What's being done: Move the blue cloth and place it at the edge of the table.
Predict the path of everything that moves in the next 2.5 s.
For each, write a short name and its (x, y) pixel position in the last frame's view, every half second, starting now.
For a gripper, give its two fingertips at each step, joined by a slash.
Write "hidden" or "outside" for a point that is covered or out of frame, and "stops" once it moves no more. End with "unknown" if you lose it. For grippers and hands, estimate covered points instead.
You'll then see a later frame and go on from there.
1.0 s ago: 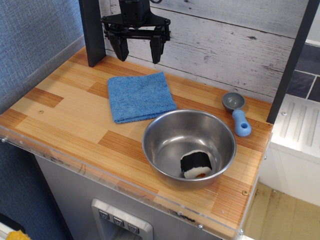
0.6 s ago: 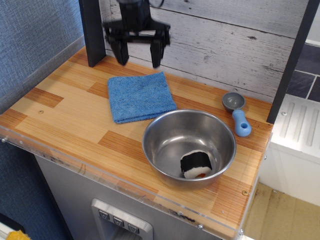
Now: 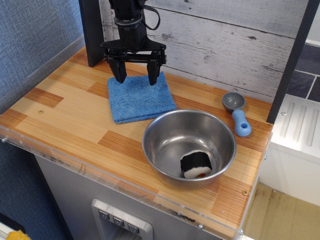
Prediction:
blue cloth: (139, 97) (136, 99) (120, 107) (105, 114) (92, 124) (91, 129)
black robot gripper: (121, 83)/(153, 85) (114, 97)/(144, 100) (98, 104)/(128, 108) (82, 112)/(113, 116) (68, 121)/(101, 125) (65, 122)/(101, 125)

